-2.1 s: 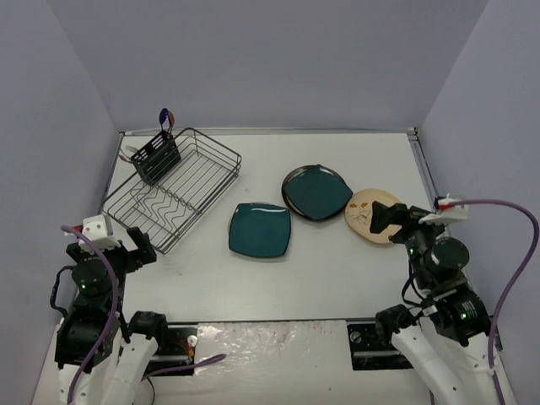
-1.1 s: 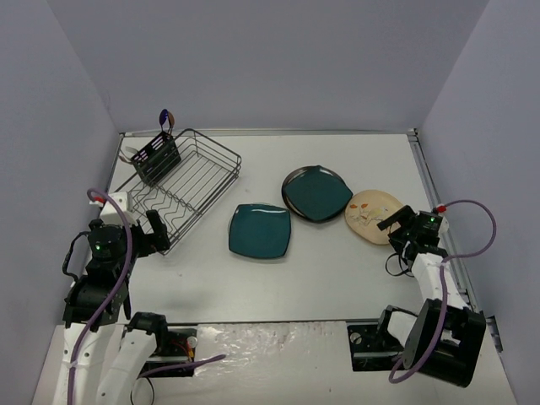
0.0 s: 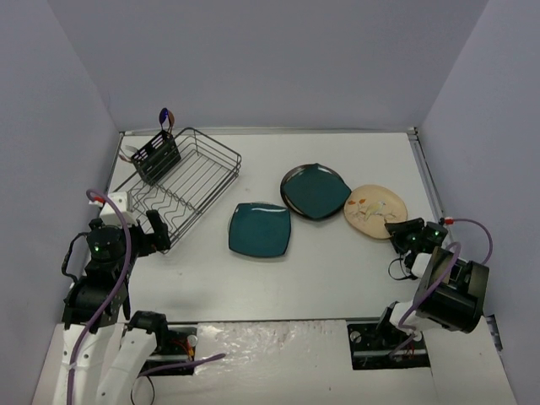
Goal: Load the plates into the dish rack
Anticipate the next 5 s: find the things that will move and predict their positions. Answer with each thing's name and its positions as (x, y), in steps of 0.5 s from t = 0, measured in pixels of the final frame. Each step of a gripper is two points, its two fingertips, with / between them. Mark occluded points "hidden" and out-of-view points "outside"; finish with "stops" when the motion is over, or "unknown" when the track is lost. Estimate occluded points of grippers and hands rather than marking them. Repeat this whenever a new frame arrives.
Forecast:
beige round plate with bird design: (375, 212) (376, 214) (379, 206) (340, 180) (289, 191) (280, 188) (277, 187) (259, 200) (196, 167) (149, 161) (141, 174)
robot's left gripper: (133, 232)/(166, 226) (133, 232)/(166, 226) (140, 231)/(172, 225) (175, 211)/(200, 204) (233, 202)/(255, 199) (250, 197)/(267, 194) (258, 189)/(259, 189) (241, 205)/(243, 205) (168, 162)/(171, 163) (125, 156)/(128, 157) (122, 162)/(125, 163)
robot's right gripper: (386, 226)/(388, 232) (391, 233)/(391, 234) (396, 221)/(396, 221) (363, 192)/(363, 192) (314, 196)/(314, 197) (305, 194)/(305, 195) (305, 192)/(305, 192) (300, 196)/(311, 200) (304, 206)/(320, 206) (299, 215)/(315, 213) (289, 226)/(305, 223)

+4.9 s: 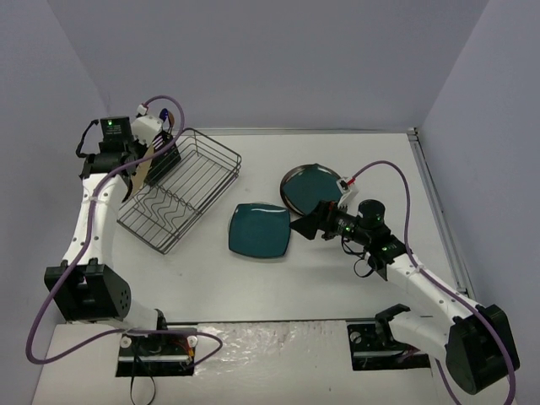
beige round plate with bird design: (140, 171) (143, 180) (145, 184) (145, 184) (142, 183) stops
dark teal square plate: (260, 230) (260, 230) (260, 230) (260, 230) (260, 230) (260, 230) (259, 230) (267, 230) (274, 231) stops
robot's left gripper: (123, 160)/(125, 161) (129, 166)/(131, 168) (135, 174)/(137, 176) (118, 160)/(137, 171) (86, 156)/(124, 156) (146, 207)/(177, 204) (162, 230)/(191, 229) stops
robot's right gripper: (291, 224)/(306, 221) (289, 227)/(305, 223) (289, 229)/(306, 226) (291, 231)/(309, 227) (299, 229)/(320, 230) (280, 245)/(298, 248) (272, 247)/(282, 251) (286, 242)/(287, 242) (301, 245)/(302, 245) (301, 244)/(305, 246) (296, 244)/(304, 246)

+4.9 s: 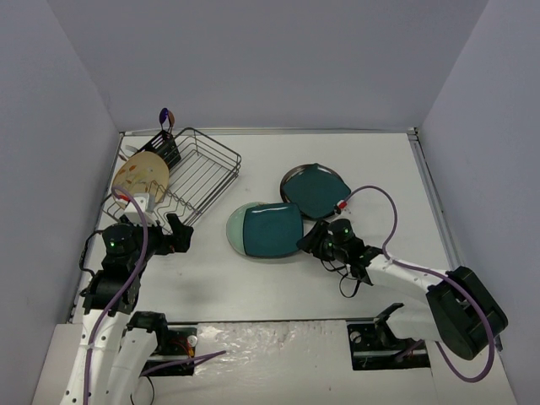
dark teal square plate: (273, 230) (272, 230) (271, 229) (272, 228) (272, 218) (267, 200) (263, 196) (262, 201) (259, 206) (199, 182) (151, 173)
robot's left gripper: (163, 230)/(192, 229) (164, 230)/(192, 229) (164, 230)/(192, 229) (165, 231)/(192, 229) (177, 218)/(200, 212) (210, 207)/(228, 200) (232, 202)/(245, 197) (243, 194)/(246, 193) (242, 197)/(243, 197) (199, 177)/(201, 178) (141, 152)/(143, 153)
robot's right gripper: (299, 244)/(305, 247) (292, 241)/(299, 243) (289, 236)/(294, 238) (289, 232)/(291, 233) (294, 223)/(294, 224) (291, 204)/(292, 204) (289, 201)/(289, 201) (289, 203)/(289, 203) (288, 205)/(292, 209) (293, 209)/(309, 207) (295, 217)/(312, 214)

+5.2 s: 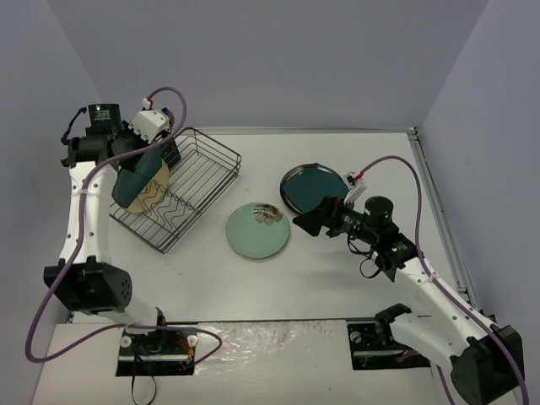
dark teal square plate: (138, 175) (141, 176) (145, 180) (147, 183) stops
robot's left gripper: (136, 159)/(137, 161) (140, 161)/(141, 162) (142, 162)/(144, 163) (148, 173)/(150, 174) (140, 162)/(152, 170) (119, 136)/(152, 147) (150, 186)/(182, 187) (163, 213)/(191, 212) stops
robot's right gripper: (294, 220)/(311, 217) (293, 224)/(310, 222) (293, 224)/(309, 223) (293, 226)/(310, 225) (297, 226)/(315, 225) (320, 205)/(343, 214) (339, 191)/(358, 201) (343, 192)/(355, 197) (342, 191)/(346, 193) (347, 190)/(349, 191) (351, 198)/(352, 198)

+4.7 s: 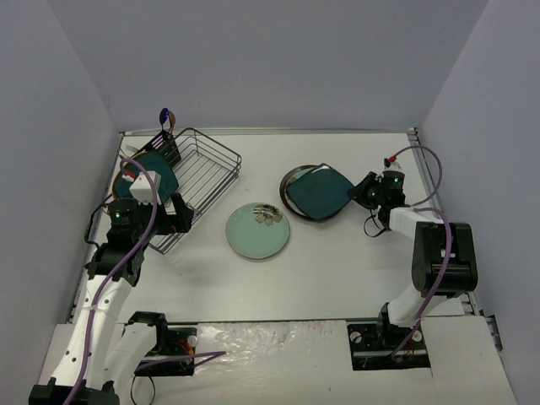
dark teal square plate: (321, 192) (323, 195) (325, 198) (325, 200) (321, 197) (318, 195) (320, 194) (326, 195) stops
robot's right gripper: (349, 192)/(351, 192) (353, 201)/(354, 201) (355, 206)/(355, 207) (352, 207)/(357, 211) (347, 207)/(353, 213) (342, 202)/(347, 207) (345, 200)/(345, 200) (354, 198)/(354, 199) (355, 209)/(355, 209) (354, 211)/(357, 214) (347, 205)/(355, 214)

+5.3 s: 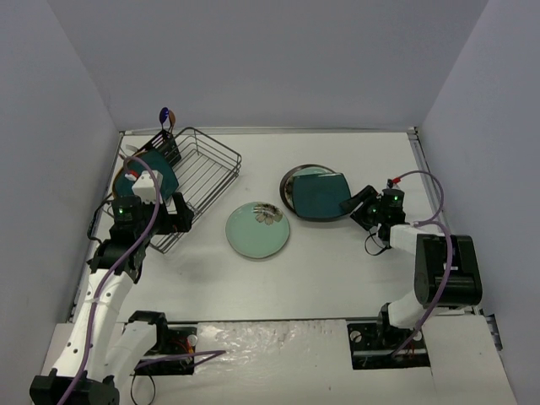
dark teal square plate: (321, 196) (317, 193) (316, 195) (315, 198) (315, 203) (312, 208) (309, 210) (310, 208) (309, 199) (301, 195) (276, 191)
robot's left gripper: (163, 215)/(192, 214) (163, 216)/(192, 214) (163, 216)/(192, 214) (183, 218)/(208, 213) (245, 214)/(269, 207) (277, 212)/(297, 203) (288, 216)/(302, 208) (293, 212)/(296, 210) (292, 199)/(293, 199) (282, 191)/(283, 191) (221, 176)/(222, 176)
robot's right gripper: (341, 205)/(349, 213) (339, 200)/(344, 204) (340, 200)/(341, 200) (344, 198)/(344, 198) (341, 216)/(341, 216) (337, 223)/(337, 223) (335, 223)/(335, 223) (337, 222)/(337, 222) (333, 216)/(335, 217) (326, 199)/(339, 208) (319, 194)/(332, 197)

